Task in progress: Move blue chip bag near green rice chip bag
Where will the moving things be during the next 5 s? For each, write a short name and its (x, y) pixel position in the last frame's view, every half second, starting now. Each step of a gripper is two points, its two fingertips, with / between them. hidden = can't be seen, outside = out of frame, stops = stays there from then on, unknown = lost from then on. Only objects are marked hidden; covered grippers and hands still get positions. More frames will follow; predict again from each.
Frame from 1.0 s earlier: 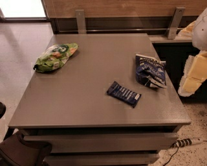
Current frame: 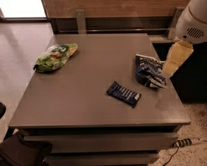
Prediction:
blue chip bag: (151, 71) (151, 71) (151, 71) (151, 71) (150, 71) (150, 71) (149, 70) (147, 68) (146, 66) (143, 55) (137, 44)
robot gripper with yellow fingers: (166, 76)/(165, 69) (154, 73)/(156, 66) (144, 75)/(148, 66) (142, 76)/(146, 67) (139, 79)/(144, 69) (137, 82)/(142, 71) (138, 79)/(142, 71) (139, 76)/(141, 71) (137, 74)/(140, 69) (134, 63)/(137, 59) (128, 54)/(131, 49)

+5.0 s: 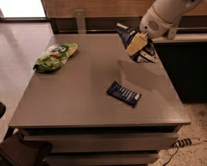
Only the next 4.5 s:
blue chip bag: (137, 44) (116, 31) (96, 25) (92, 26) (87, 27) (85, 36) (79, 45) (75, 50) (74, 51) (75, 62)
robot gripper with yellow fingers: (128, 54)/(131, 49) (106, 42)/(109, 38) (87, 36)/(91, 32) (83, 37)/(87, 33) (79, 37)/(82, 34) (76, 46)/(81, 42) (70, 53)/(75, 49) (65, 58)/(72, 54) (62, 60)/(74, 54) (59, 62)/(79, 53)

